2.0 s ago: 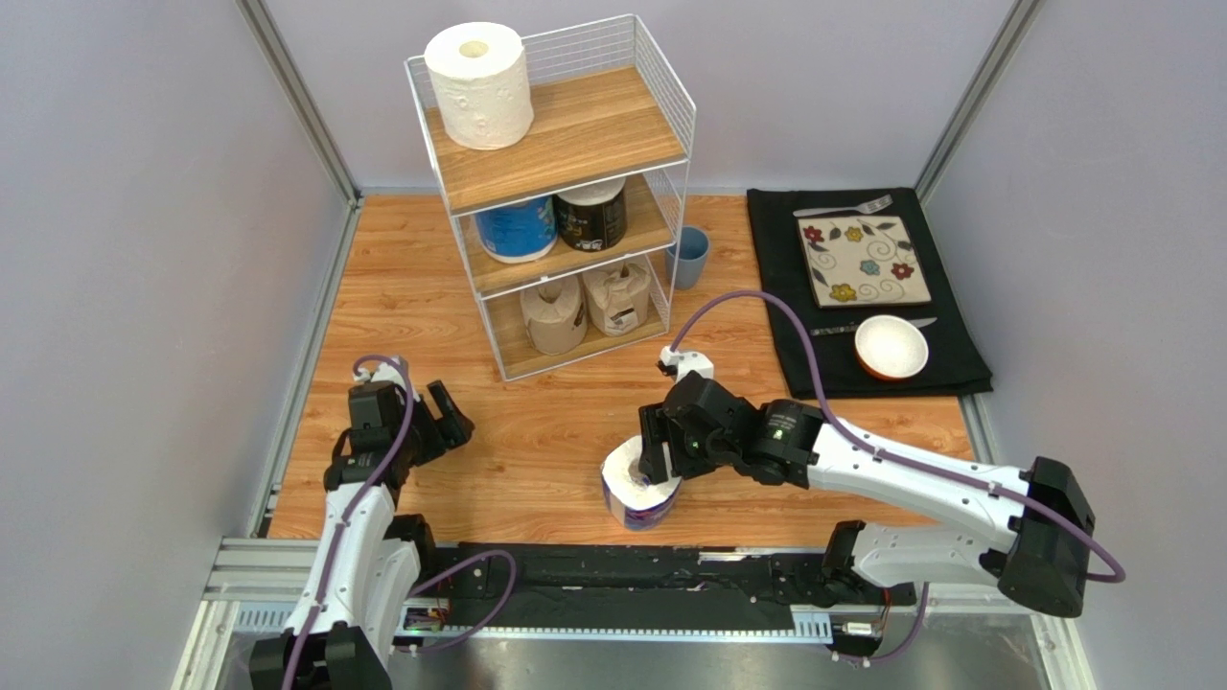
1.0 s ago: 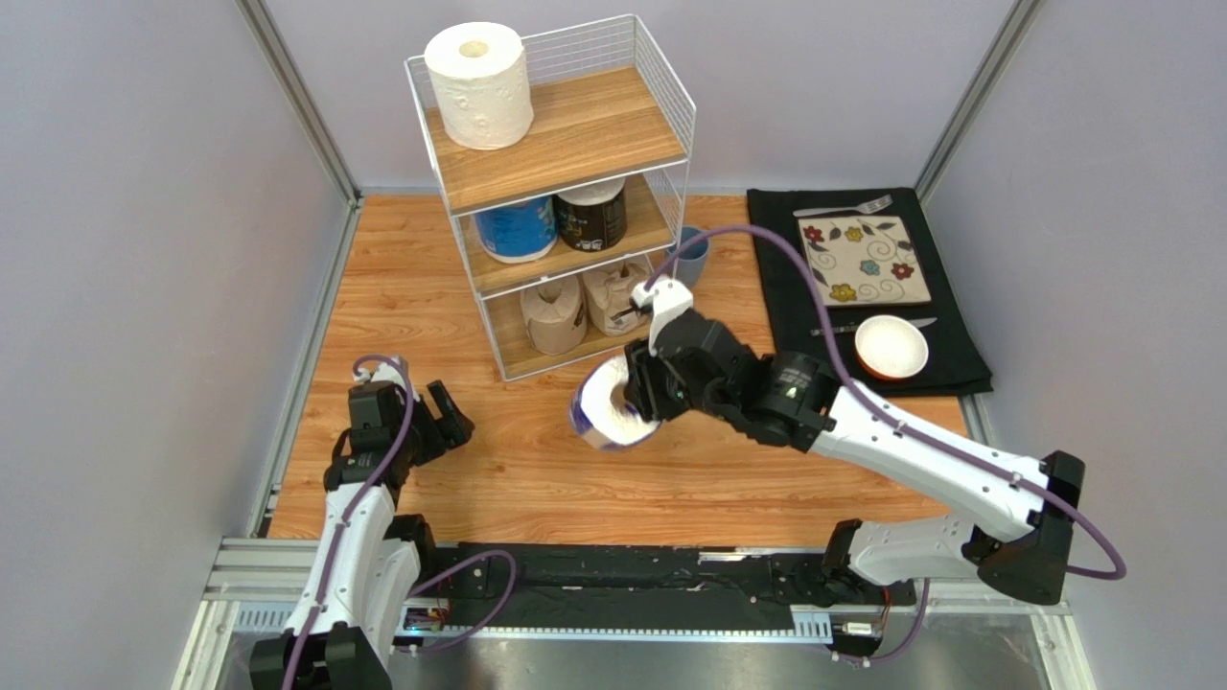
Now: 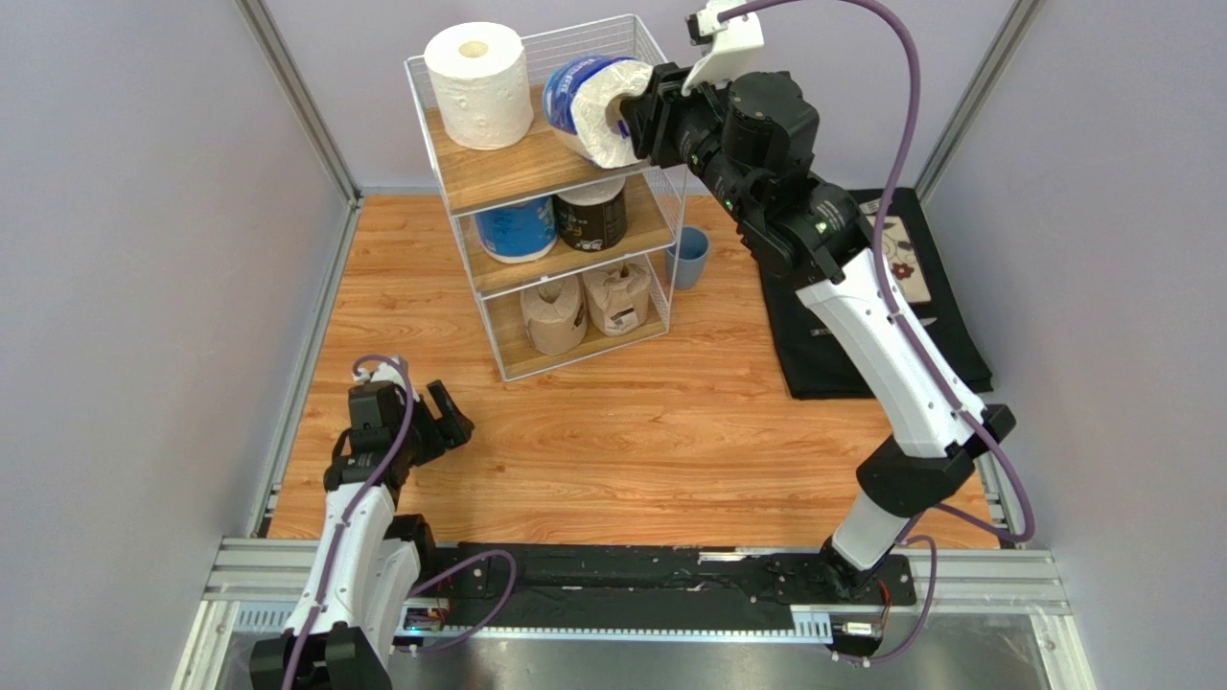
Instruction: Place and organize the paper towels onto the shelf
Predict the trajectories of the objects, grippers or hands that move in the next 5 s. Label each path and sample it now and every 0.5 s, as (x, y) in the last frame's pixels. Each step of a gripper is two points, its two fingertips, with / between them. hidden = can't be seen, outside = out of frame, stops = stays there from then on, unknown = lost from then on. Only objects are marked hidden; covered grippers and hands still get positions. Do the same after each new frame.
blue Tempo-wrapped paper towel roll: (600, 109) (596, 107) (611, 90) (613, 86) (613, 99) (610, 107) (607, 103) (595, 95) (592, 88) (594, 81) (596, 73)
robot's right gripper: (626, 103)/(648, 99) (624, 101)/(646, 96) (640, 87)/(662, 83) (645, 76)/(668, 73) (645, 90)/(667, 86) (640, 101)/(661, 97) (636, 94)/(671, 89) (616, 90)/(651, 86) (611, 78)/(650, 73) (613, 50)/(656, 45) (615, 38)/(656, 35)

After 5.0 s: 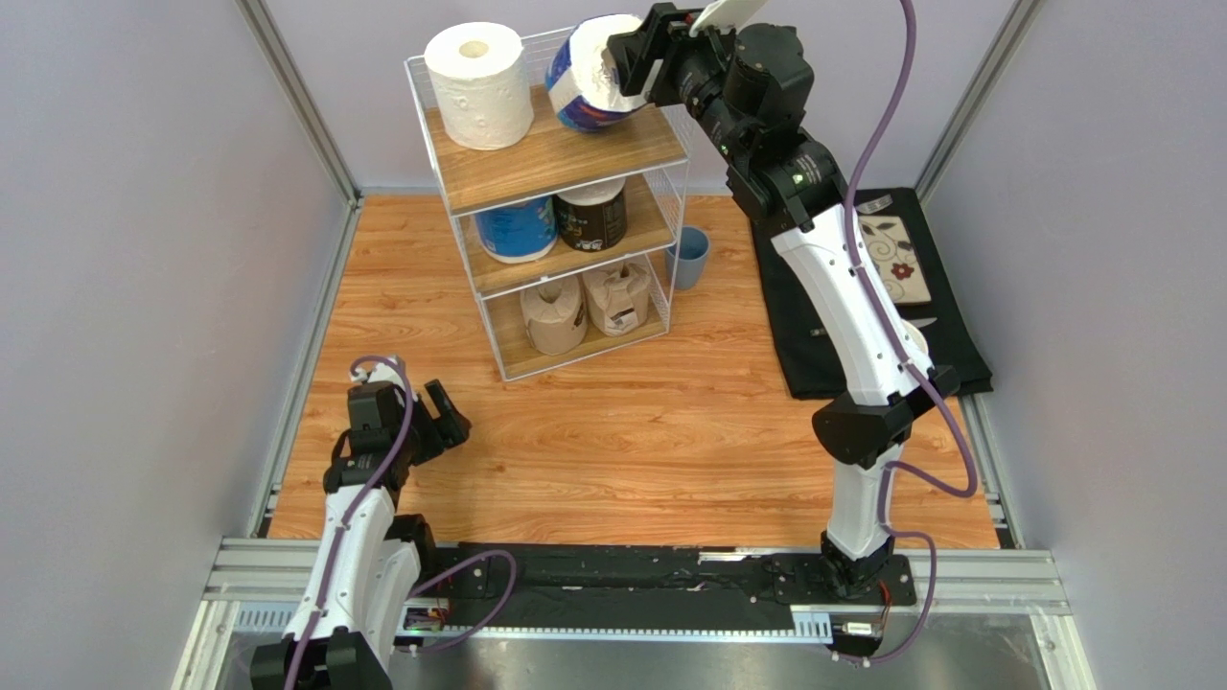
robot's left gripper: (429, 441)/(468, 423) (429, 442)/(468, 423) (429, 442)/(468, 423) (429, 440)/(468, 422) (404, 385)/(445, 366) (343, 294)/(391, 272) (310, 162)/(363, 143) (321, 82)/(374, 68) (323, 52)/(376, 40) (352, 57)/(404, 48) (351, 56)/(405, 48)
robot's right gripper: (615, 38)/(656, 35) (604, 39)/(645, 35) (593, 54)/(634, 47) (604, 74)/(651, 55) (675, 52)/(732, 30) (718, 36)/(779, 22) outside outside outside outside outside

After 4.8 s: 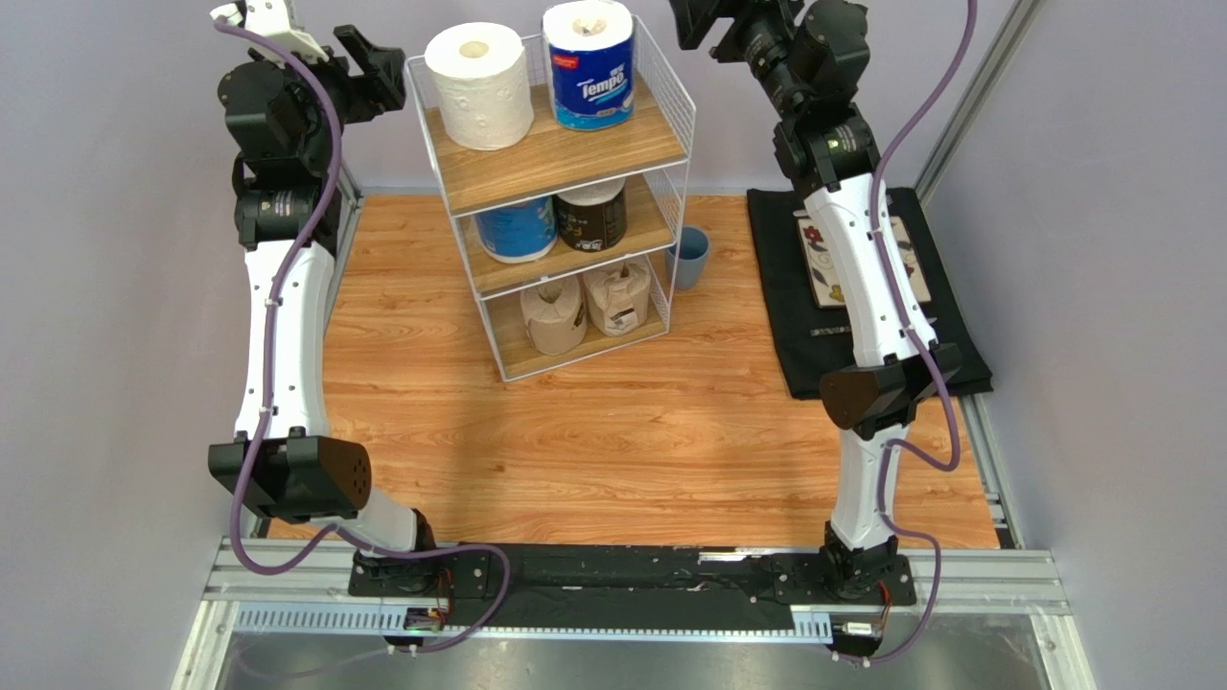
robot's left gripper: (349, 56)/(402, 48) (368, 53)/(421, 46) (376, 51)/(429, 46) (379, 48)/(433, 45) (393, 47)/(445, 49) (397, 47)/(449, 51) (398, 52)/(449, 57) (400, 63)/(452, 70) (388, 78)/(442, 83) (347, 67)/(409, 68) (285, 117)/(360, 113)
robot's right gripper: outside (670, 2)/(721, 7) (646, 17)/(696, 16) (637, 23)/(687, 21) (632, 29)/(683, 20) (627, 34)/(676, 19) (630, 33)/(679, 14) (629, 40)/(676, 17) (628, 53)/(675, 31) (661, 34)/(712, 17) (737, 18)/(798, 9)

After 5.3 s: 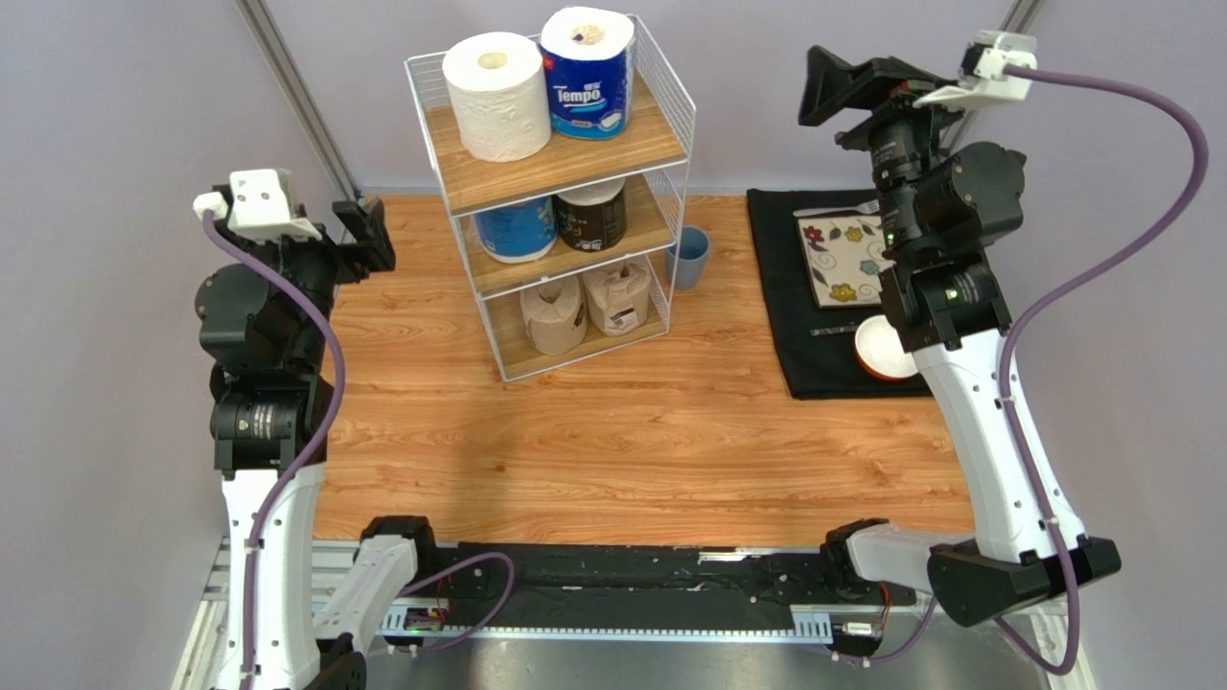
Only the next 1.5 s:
robot's left gripper: (306, 204)/(380, 198) (331, 307)/(397, 298) (364, 378)/(423, 366) (370, 384)/(428, 371)
robot's right gripper: (819, 48)/(891, 59) (874, 110)/(933, 147) (872, 140)/(927, 178) (865, 144)/(918, 182)

